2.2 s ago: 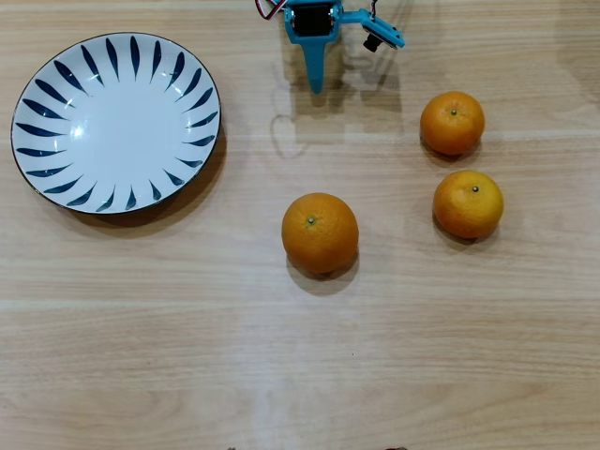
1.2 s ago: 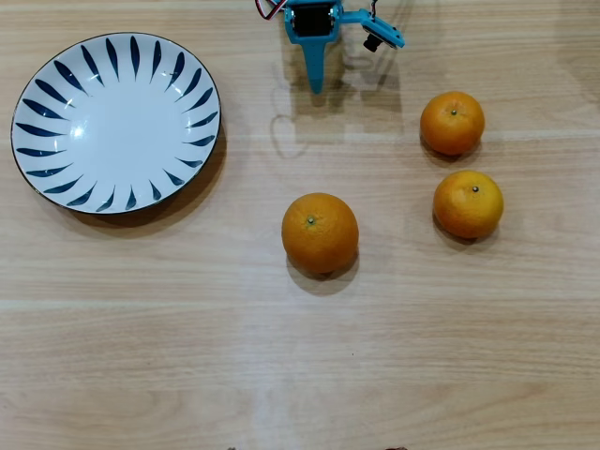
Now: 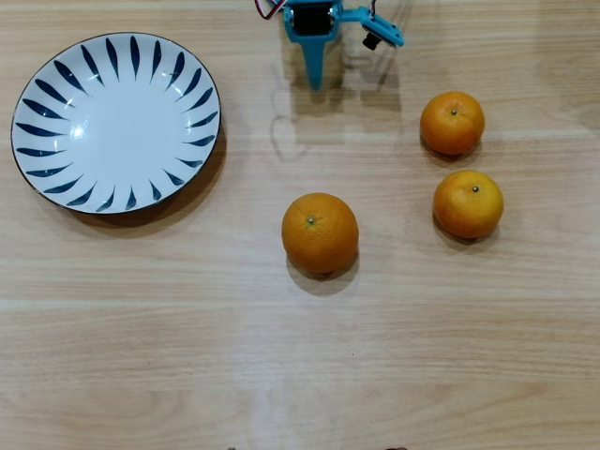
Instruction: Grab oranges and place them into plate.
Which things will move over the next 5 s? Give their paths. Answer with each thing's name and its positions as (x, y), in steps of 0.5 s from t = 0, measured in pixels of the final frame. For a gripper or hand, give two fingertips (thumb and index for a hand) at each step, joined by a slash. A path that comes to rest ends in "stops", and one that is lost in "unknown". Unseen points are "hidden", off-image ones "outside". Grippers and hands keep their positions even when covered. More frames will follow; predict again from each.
gripper: (316, 91)/(316, 92) (366, 31)/(366, 32) (429, 31)/(429, 32) (460, 48)/(490, 88) (471, 66)/(429, 124) (500, 90)/(430, 126) (482, 113)/(420, 141) (478, 119)/(438, 136) (439, 93)/(395, 109) (456, 79)/(409, 97) (503, 96)/(456, 117)

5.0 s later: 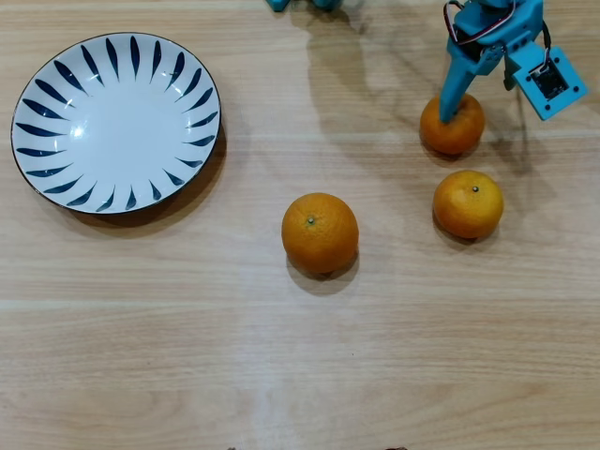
small deep-orange mandarin: (452, 123) (454, 123) (453, 123) (434, 121) (297, 96) (159, 70) (154, 81) (166, 85) (172, 88) stops
gripper: (503, 96)/(456, 117) (476, 120)/(426, 141) (473, 134)/(433, 150) (456, 132)/(415, 146) (354, 115)/(310, 126) (186, 88)/(137, 84) (180, 96)/(103, 91) (384, 84)/(337, 97) (500, 155)/(429, 183) (501, 200)/(435, 225) (496, 202)/(441, 219)

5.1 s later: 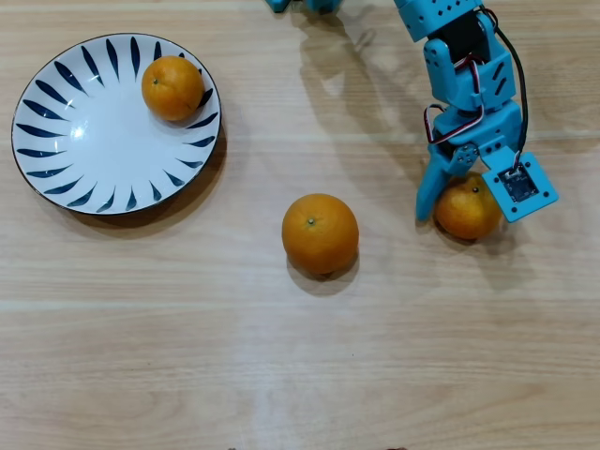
yellowish orange: (468, 204) (471, 205) (474, 206) (271, 129) (102, 74) (80, 97) (89, 86) stops
gripper: (495, 202)/(440, 219) (496, 203)/(451, 217) (498, 203)/(455, 221) (339, 147)/(284, 156) (131, 71)/(77, 66) (102, 66)/(26, 60) (149, 73)/(105, 72) (354, 166)/(292, 174) (363, 206)/(304, 214) (354, 223)/(297, 230) (356, 239)/(304, 243)

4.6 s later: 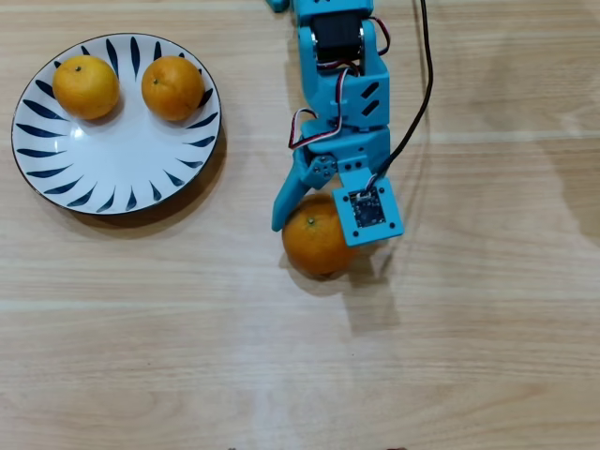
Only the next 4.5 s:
large orange: (320, 233) (322, 239) (305, 226) (222, 168) (147, 138) (94, 157) (73, 154) stops
human hand: outside outside outside outside (595, 66)/(554, 58) (598, 67)/(577, 61) outside outside outside outside
gripper: (354, 226)/(298, 232) (356, 239)/(307, 243) (355, 239)/(310, 242) (248, 154)/(196, 158) (162, 122)/(115, 129) (163, 129)/(95, 141) (211, 79)/(191, 84) (301, 85)/(301, 85) (311, 90)/(311, 90) (316, 90)/(316, 90)

